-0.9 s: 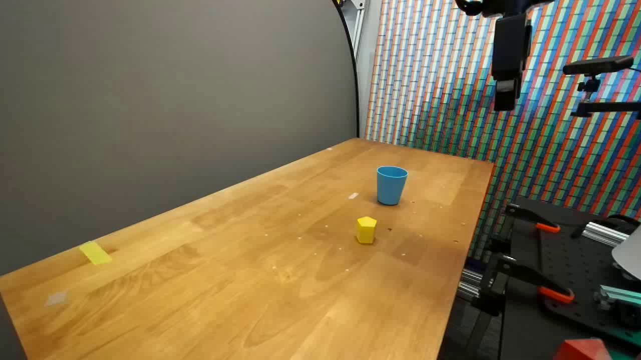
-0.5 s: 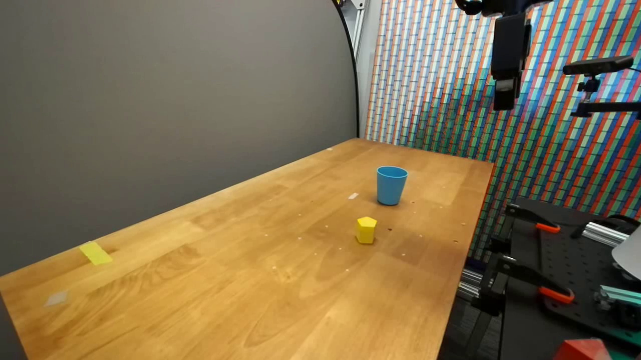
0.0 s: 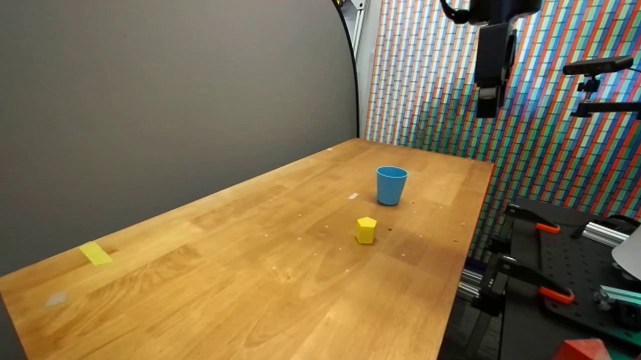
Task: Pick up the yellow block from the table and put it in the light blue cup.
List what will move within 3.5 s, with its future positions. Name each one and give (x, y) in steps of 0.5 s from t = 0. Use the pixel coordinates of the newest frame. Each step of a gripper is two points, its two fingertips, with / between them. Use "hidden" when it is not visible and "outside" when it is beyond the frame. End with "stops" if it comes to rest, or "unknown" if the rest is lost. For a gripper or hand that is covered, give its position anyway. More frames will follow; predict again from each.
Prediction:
yellow block: (366, 230) (366, 230) (368, 231) (370, 232) (373, 229) (374, 198) (389, 171) (397, 163)
gripper: (494, 107)/(487, 117) (438, 183)/(420, 201) (405, 213)/(380, 235) (372, 223)/(349, 239) (385, 236)/(370, 245) (383, 200)/(367, 209) (399, 169)/(382, 176) (411, 167)/(394, 173)

